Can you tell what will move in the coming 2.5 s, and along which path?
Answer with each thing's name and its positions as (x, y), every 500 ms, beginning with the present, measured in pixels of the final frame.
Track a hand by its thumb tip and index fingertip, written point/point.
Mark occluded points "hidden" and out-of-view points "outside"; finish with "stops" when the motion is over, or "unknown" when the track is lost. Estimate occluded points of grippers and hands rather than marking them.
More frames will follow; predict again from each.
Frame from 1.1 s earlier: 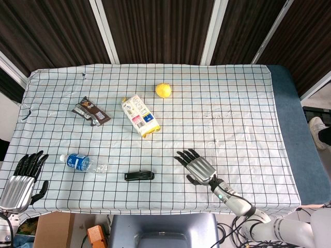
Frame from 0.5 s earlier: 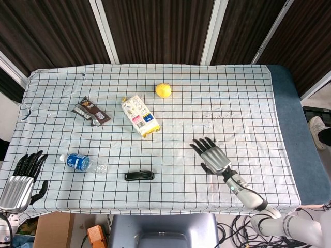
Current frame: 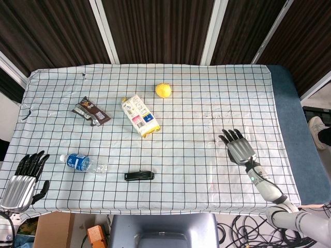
right robot hand: (229, 150)/(219, 136) (227, 152)/(218, 139) (227, 152)/(218, 140) (233, 151)/(224, 137) (252, 160)/(244, 141) (275, 184)/(270, 159)

